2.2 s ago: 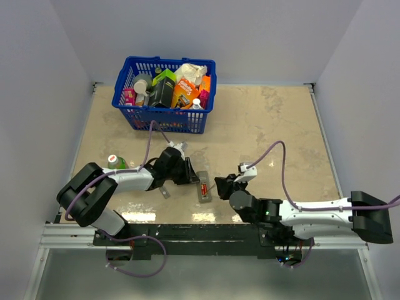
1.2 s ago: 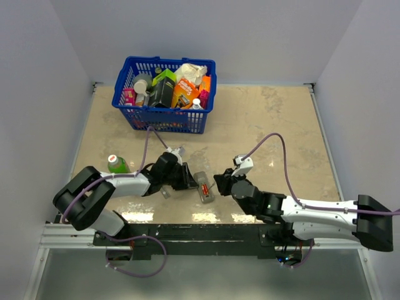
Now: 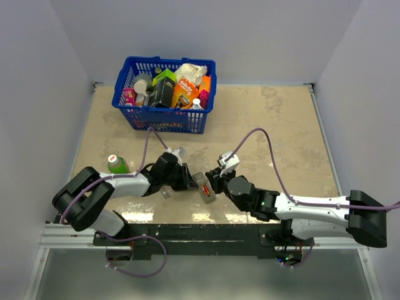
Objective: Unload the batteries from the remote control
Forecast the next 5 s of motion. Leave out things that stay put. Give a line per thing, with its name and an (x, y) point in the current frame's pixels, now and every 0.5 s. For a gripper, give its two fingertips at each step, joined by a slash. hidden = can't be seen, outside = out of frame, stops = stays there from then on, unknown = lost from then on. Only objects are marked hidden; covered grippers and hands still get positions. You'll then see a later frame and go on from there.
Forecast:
thin screwdriver: (211, 177) (211, 178) (210, 179) (213, 177) (218, 173) (216, 175) (206, 181) (211, 175) (218, 175) (219, 174) (220, 172)
robot's right gripper: (207, 172)/(209, 171) (207, 175)/(210, 173) (203, 177)/(205, 176) (206, 178)/(208, 177) (216, 172)/(218, 171) (215, 168)/(217, 168) (200, 180)/(203, 178) (206, 172)/(208, 171) (215, 174)/(217, 174) (218, 171)/(220, 171) (220, 168)/(222, 169)

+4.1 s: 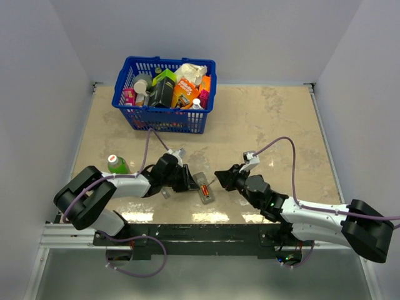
red and orange battery: (204, 190) (204, 190) (204, 190) (204, 190) (204, 190) (205, 190) (205, 190) (206, 190) (206, 190) (195, 201) (187, 216)
thin screwdriver: (219, 176) (219, 174) (220, 171) (221, 169) (221, 172) (221, 172) (221, 172) (220, 171) (219, 169) (218, 170) (204, 189)
robot's left gripper: (196, 188)/(199, 188) (196, 189)/(199, 188) (197, 189)/(199, 189) (197, 189)/(200, 189) (197, 189)/(200, 189) (197, 189)/(200, 189) (198, 190)/(201, 189) (198, 189)/(201, 189) (198, 190)/(201, 189) (198, 190)/(201, 189) (197, 181)/(206, 180)
robot's right gripper: (215, 174)/(217, 174) (218, 171)/(220, 171) (220, 168)/(222, 168) (218, 167)/(220, 167) (218, 169)/(220, 169) (218, 170)/(220, 170) (217, 170)/(219, 170) (217, 169)/(219, 169) (216, 166)/(218, 166) (215, 167)/(217, 167) (202, 181)/(204, 180)

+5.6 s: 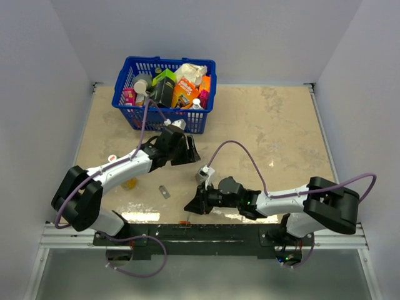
grey remote control: (206, 187) (206, 187) (206, 187) (206, 187) (206, 187) (207, 187) (210, 185) (213, 185) (216, 187) stops
red and orange battery: hidden hidden hidden hidden (208, 189) (209, 189) (213, 186) (216, 185) (220, 185) stops
thin screwdriver: (190, 209) (191, 200) (194, 194) (203, 186) (213, 179) (218, 175) (221, 171) (220, 167) (219, 163) (228, 159) (242, 166)
robot's left gripper: (187, 160)/(199, 158) (185, 164)/(197, 162) (185, 165)/(196, 164) (191, 168)/(201, 168) (196, 163)/(205, 163) (200, 165)/(209, 165) (200, 167)/(208, 167) (198, 175)/(204, 176) (200, 189)/(203, 189) (201, 174)/(205, 173) (203, 183)/(207, 183)
robot's right gripper: (185, 207)/(186, 206) (187, 197)/(189, 196) (190, 191)/(192, 190) (211, 171)/(214, 170) (212, 175)/(214, 174) (218, 171)/(220, 171) (219, 168)/(221, 167) (218, 163)/(220, 162) (216, 159)/(219, 158) (227, 153)/(230, 153) (241, 161)/(244, 160)

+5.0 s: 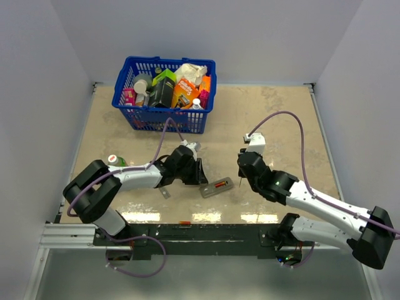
red and orange battery: (220, 184) (218, 183) (212, 182) (209, 182) stops
thin screwdriver: (242, 166) (237, 166) (226, 163) (225, 161) (224, 161) (223, 163) (223, 164) (222, 165) (223, 165) (226, 165) (228, 165)
robot's left gripper: (203, 182)/(207, 182) (207, 194)/(211, 194) (207, 190)/(211, 190) (195, 182)/(200, 181) (198, 180)/(202, 179) (200, 181)/(204, 181) (201, 181)/(205, 181) stops
robot's right gripper: (241, 160)/(244, 160) (237, 163)/(240, 162) (225, 158)/(228, 158) (222, 159)/(225, 158) (221, 156)/(224, 155) (221, 157)/(224, 157) (220, 159)/(222, 158) (219, 160)/(221, 159) (220, 161)/(222, 160) (221, 161)/(223, 160) (225, 161)/(227, 162)

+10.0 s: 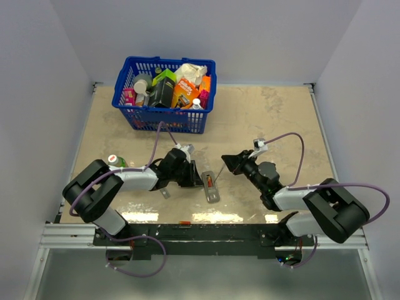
thin screwdriver: (226, 161) (223, 162) (221, 162) (219, 162) (219, 159) (220, 159) (219, 161) (217, 162) stops
robot's left gripper: (200, 184)/(203, 184) (201, 183)/(204, 183) (201, 183)/(204, 183) (197, 183)/(200, 183) (190, 180)/(193, 180) (196, 179)/(199, 179) stops
robot's right gripper: (222, 156)/(224, 155) (219, 157)/(221, 156) (217, 159)/(218, 158) (215, 157)/(216, 157) (214, 154)/(216, 154) (218, 154)/(220, 153) (215, 157)/(217, 157) (214, 156)/(216, 156) (212, 157)/(214, 156) stops

